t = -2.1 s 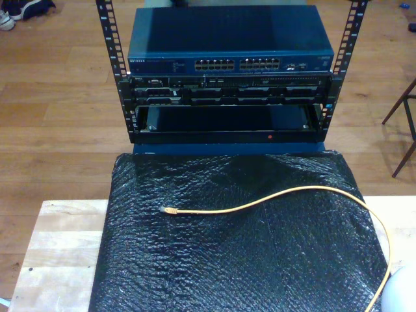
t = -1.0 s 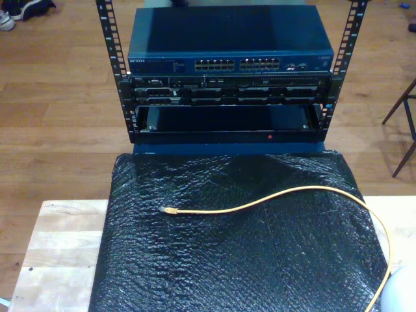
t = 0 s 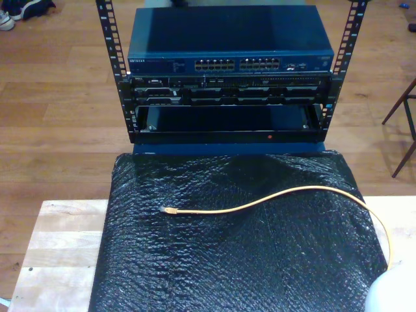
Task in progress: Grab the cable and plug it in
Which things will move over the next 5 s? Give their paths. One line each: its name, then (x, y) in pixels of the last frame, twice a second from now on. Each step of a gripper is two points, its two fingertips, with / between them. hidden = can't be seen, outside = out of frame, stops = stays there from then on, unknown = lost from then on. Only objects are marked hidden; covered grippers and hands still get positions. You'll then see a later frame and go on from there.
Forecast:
robot's left gripper: outside outside outside outside outside (28, 297)/outside (46, 293)/outside (60, 284)/outside (54, 269)/(34, 311) (69, 267)/(52, 305) (68, 268)/(52, 307)
robot's right gripper: outside outside outside outside outside outside outside (393, 212)/(381, 176) (315, 217)/(305, 183) (262, 223)/(254, 190) (217, 220)/(214, 188)

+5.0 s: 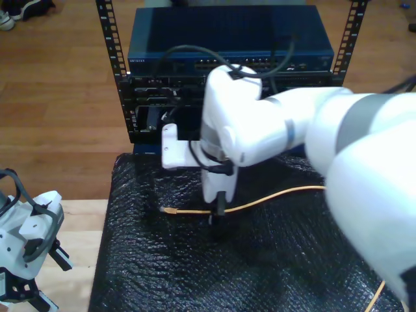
robot's right gripper: (217, 220)/(214, 188) (191, 219)/(195, 187) (176, 227)/(180, 200) (179, 220)/(182, 200) (181, 216)/(183, 201) (183, 210)/(184, 204) (184, 205)/(184, 202) (190, 207)/(190, 205) (185, 215)/(185, 211) (179, 222)/(179, 212) (177, 229)/(176, 218)

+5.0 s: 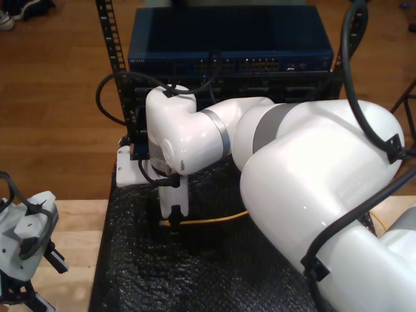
yellow ethernet cable: (308, 194) (307, 194) (311, 192) (317, 189) (330, 193) (341, 200) (344, 204) (344, 205) (343, 206) (339, 205) (339, 205)
robot's left gripper: (63, 270)/(48, 308) (63, 270)/(48, 308) (63, 270)/(48, 308) (64, 271)/(48, 310) (81, 253)/(66, 291) (142, 218)/(130, 256) (185, 179)/(177, 214) (215, 168)/(208, 203) (218, 163)/(213, 195) (220, 156)/(216, 185) (220, 158)/(217, 185)
robot's right gripper: (177, 229)/(176, 218) (178, 225)/(177, 216) (179, 221)/(179, 216) (194, 207)/(193, 202) (216, 193)/(216, 188) (242, 181)/(241, 177) (255, 176)/(255, 172) (256, 173)/(256, 168) (252, 170)/(252, 166) (247, 170)/(247, 165) (247, 170)/(246, 166)

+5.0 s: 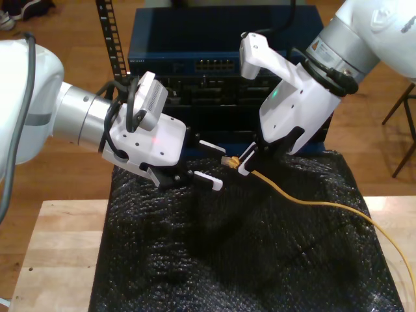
robot's left gripper: (220, 158)/(217, 185) (224, 152)/(221, 178) (225, 156)/(222, 177) (225, 160)/(224, 174) (226, 162)/(225, 173) (226, 168)/(226, 173) (230, 158)/(230, 164) (230, 163)/(229, 169) (229, 165)/(229, 171) stops

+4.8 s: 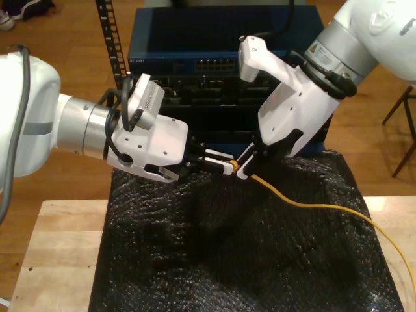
yellow ethernet cable: (339, 207) (335, 210) (331, 211) (325, 212) (320, 213) (315, 213) (311, 213) (308, 209) (304, 210) stops
robot's left gripper: (229, 167)/(229, 171) (228, 169)/(227, 173) (216, 171)/(215, 175) (206, 163)/(205, 165) (205, 158)/(203, 160) (200, 156)/(198, 158) (196, 154)/(193, 155) (190, 142)/(187, 143) (189, 144)/(185, 145) stops
robot's right gripper: (245, 173)/(245, 169) (254, 180)/(249, 149) (258, 163)/(249, 125) (271, 157)/(257, 106) (264, 156)/(253, 97) (252, 170)/(241, 109) (222, 173)/(209, 112) (213, 173)/(201, 115) (210, 165)/(201, 120) (209, 155)/(203, 121) (207, 151)/(203, 126)

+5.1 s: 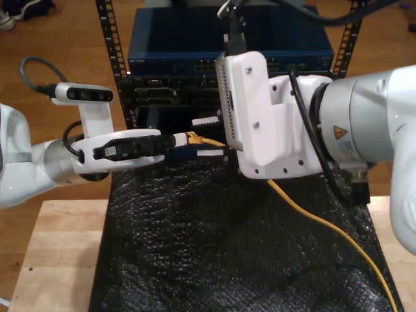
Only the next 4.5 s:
yellow ethernet cable: (302, 211) (302, 208) (301, 208) (301, 209) (301, 208) (302, 203) (303, 202) (308, 200) (320, 195) (333, 191)
robot's left gripper: (189, 147)/(184, 147) (189, 147)/(184, 147) (188, 148)/(184, 148) (188, 148)/(183, 148) (188, 148)/(183, 148) (188, 148)/(183, 148) (188, 148)/(183, 148) (195, 146)/(166, 148) (199, 141)/(168, 144) (187, 145)/(171, 151)
robot's right gripper: (207, 151)/(203, 127) (206, 150)/(202, 129) (205, 149)/(201, 129) (199, 152)/(196, 132) (199, 150)/(196, 132) (198, 146)/(196, 133) (198, 144)/(196, 136) (198, 140)/(197, 132) (213, 114)/(213, 106) (243, 109)/(244, 103)

